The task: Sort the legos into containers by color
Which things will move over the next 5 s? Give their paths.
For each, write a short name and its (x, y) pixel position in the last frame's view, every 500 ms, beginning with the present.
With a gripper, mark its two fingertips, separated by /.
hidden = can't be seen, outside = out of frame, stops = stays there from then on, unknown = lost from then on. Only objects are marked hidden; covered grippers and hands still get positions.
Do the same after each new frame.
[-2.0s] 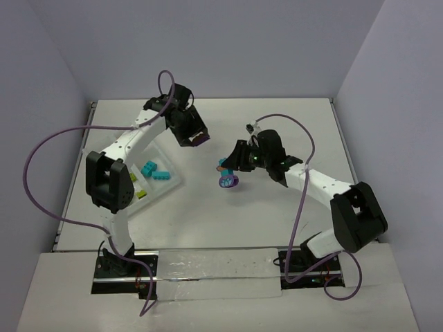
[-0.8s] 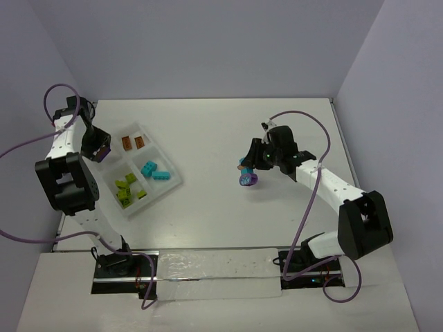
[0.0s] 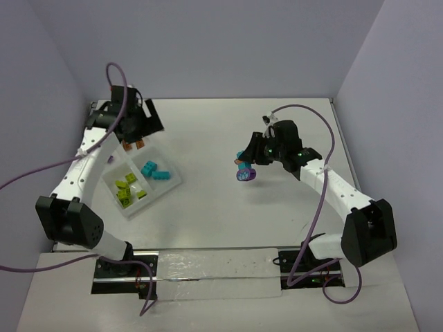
round purple lego with flower print: (246, 175) (232, 160) (223, 151) (219, 150) (217, 149) (215, 146) (214, 144) (201, 147) (160, 149) (107, 146) (102, 148)
teal square lego brick: (244, 166) (230, 151) (221, 141) (217, 140) (214, 138) (213, 136) (212, 133) (221, 137) (237, 145) (243, 156) (245, 163)
teal square lego brick: (242, 156) (227, 140) (221, 130) (216, 129) (213, 127) (212, 125) (212, 123) (221, 126) (237, 135) (242, 146) (244, 153)
purple lego with orange print: (241, 161) (226, 146) (219, 135) (214, 134) (211, 133) (211, 131) (210, 128) (219, 131) (235, 139) (241, 151) (242, 158)
robot's left gripper: (141, 138)/(161, 129) (171, 151)/(187, 144) (192, 156)/(204, 150) (204, 152)/(212, 147) (210, 153)/(217, 147) (212, 149)/(217, 144) (214, 150)/(216, 147) (211, 154)/(214, 152) (141, 155)/(146, 150) (100, 147)/(106, 141) (99, 152)/(105, 146)
robot's right gripper: (240, 157)/(247, 158) (226, 141)/(232, 143) (218, 130)/(222, 133) (215, 130)/(217, 134) (212, 129)/(215, 133) (211, 126)/(213, 130) (210, 124)/(211, 129) (217, 121)/(218, 126) (238, 137)/(243, 140) (241, 148)/(247, 152) (242, 155)/(248, 158)

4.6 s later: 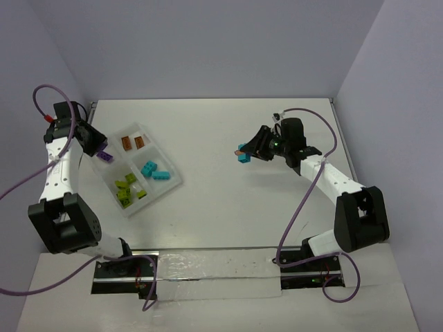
round purple lego with flower print: (100, 145) (103, 149) (105, 152) (108, 157) (109, 163) hidden hidden hidden hidden hidden hidden
teal square lego brick: (244, 158) (245, 164) (246, 171) (246, 173) (244, 171) (233, 162) (229, 157) (224, 151) (219, 151) stops
teal square lego brick: (243, 148) (244, 155) (245, 161) (245, 164) (243, 161) (231, 152) (226, 147) (223, 142) (217, 141) stops
purple lego with orange print: (242, 153) (243, 159) (244, 165) (244, 168) (242, 166) (229, 158) (225, 152) (222, 146) (217, 146) stops
robot's left gripper: (100, 149)/(105, 143) (100, 153)/(105, 147) (107, 155)/(113, 149) (100, 161)/(115, 146) (112, 137)/(129, 124) (157, 148)/(172, 140) (168, 152)/(181, 143) (176, 156)/(190, 149) (186, 159)/(201, 154) (183, 155)/(200, 149) (179, 161)/(199, 155)
robot's right gripper: (241, 149)/(247, 152) (242, 156)/(248, 159) (243, 164)/(249, 167) (244, 165)/(250, 168) (242, 163)/(248, 166) (229, 154)/(234, 156) (225, 150)/(230, 153) (219, 142)/(225, 145) (215, 142)/(221, 146) stops

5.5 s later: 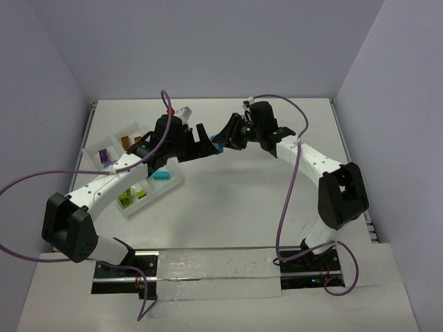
teal square lego brick: (218, 149) (217, 149) (217, 149) (217, 149) (217, 149) (216, 149) (213, 153) (206, 162) hidden (151, 163) (154, 163)
teal square lego brick: (216, 139) (216, 139) (216, 139) (216, 139) (216, 139) (215, 138) (217, 136) (223, 134) (228, 143) stops
purple lego with orange print: (217, 144) (217, 144) (217, 144) (217, 144) (217, 144) (217, 143) (218, 141) (223, 139) (228, 149) (230, 148) (231, 150)
robot's left gripper: (199, 155)/(217, 151) (204, 154)/(221, 150) (207, 150)/(222, 146) (209, 150)/(221, 147) (209, 150)/(220, 147) (212, 150)/(219, 148) (210, 154)/(217, 152) (193, 164)/(200, 162) (149, 161)/(156, 158) (148, 162)/(155, 159) (151, 159)/(159, 156)
robot's right gripper: (214, 140)/(219, 144) (213, 140)/(219, 143) (213, 140)/(218, 144) (212, 140)/(218, 144) (211, 140)/(217, 144) (212, 139)/(217, 143) (216, 137)/(220, 141) (222, 133)/(227, 138) (227, 144)/(232, 149) (229, 143)/(234, 147) (230, 146)/(235, 150)

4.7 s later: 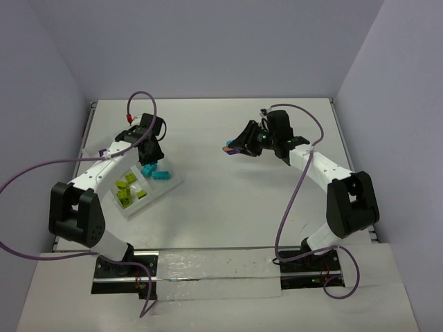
teal square lego brick: (231, 145) (231, 145) (231, 145) (231, 145) (230, 146) (225, 155) (220, 164) (220, 167) stops
purple lego with orange print: (231, 150) (232, 151) (232, 151) (232, 151) (231, 153) (226, 161) (221, 171) (222, 175) stops
robot's left gripper: (149, 161)/(157, 158) (152, 160)/(159, 158) (153, 162)/(161, 160) (154, 163)/(161, 161) (148, 165)/(165, 159) (173, 140)/(187, 136) (202, 150)/(211, 150) (209, 162)/(215, 163) (213, 164)/(216, 166) (217, 169)/(218, 170) (218, 169)/(219, 170)
robot's right gripper: (230, 145)/(235, 149) (230, 146)/(235, 150) (230, 146)/(235, 150) (230, 146)/(235, 150) (230, 146)/(235, 150) (225, 156)/(230, 158) (220, 168)/(223, 167) (221, 170)/(222, 169) (221, 173)/(222, 171) stops

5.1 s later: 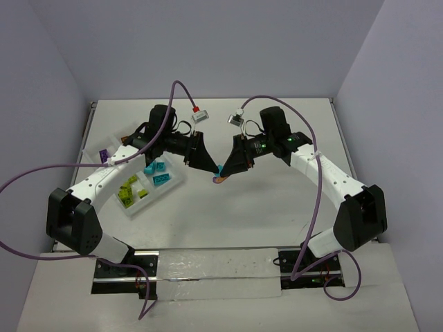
teal square lego brick: (218, 170) (218, 170) (217, 171) (211, 163) (206, 149) (207, 147) (207, 147) (204, 145) (184, 141) (149, 146) (150, 164)
purple lego with orange print: (221, 178) (221, 178) (221, 178) (215, 167) (211, 152) (211, 151) (211, 151) (212, 155) (218, 161) (228, 163) (230, 166)
robot's left gripper: (218, 169)/(219, 170) (218, 169)/(219, 170) (218, 169)/(219, 170) (210, 161)/(211, 162) (205, 149)/(207, 149) (205, 147)/(208, 147) (205, 147)/(207, 146) (204, 146)/(206, 145) (190, 138)/(193, 137) (144, 150)/(149, 146) (143, 165)/(156, 157)
robot's right gripper: (220, 174)/(220, 173) (220, 174)/(220, 173) (219, 172)/(221, 169) (221, 168)/(224, 166) (216, 158)/(220, 158) (212, 148)/(214, 148) (212, 145)/(212, 146) (214, 148)/(214, 149) (215, 153)/(217, 154) (228, 157)/(233, 158) (229, 160)/(235, 161)

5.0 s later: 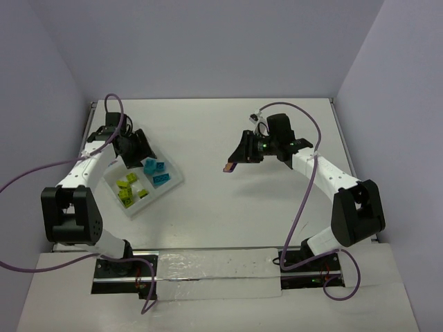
teal square lego brick: (150, 163) (161, 175) stops
purple lego with orange print: (230, 166) (224, 160) (220, 160) (219, 160) (218, 160) (218, 160) (197, 157) (112, 145) (101, 146) (105, 153) (107, 155)
robot's left gripper: (143, 164)/(155, 157) (169, 155)/(184, 153) (197, 161)/(211, 165) (205, 160)/(218, 165) (214, 163)/(220, 165) (215, 163)/(219, 165) (195, 160)/(200, 161) (109, 146)/(114, 142) (99, 149)/(103, 145) (104, 154)/(108, 151) (106, 157)/(110, 153)
robot's right gripper: (229, 160)/(235, 161) (222, 153)/(228, 154) (218, 152)/(223, 156) (216, 153)/(222, 157) (216, 154)/(222, 157) (214, 152)/(223, 157) (230, 141)/(245, 148) (238, 149)/(255, 155) stops

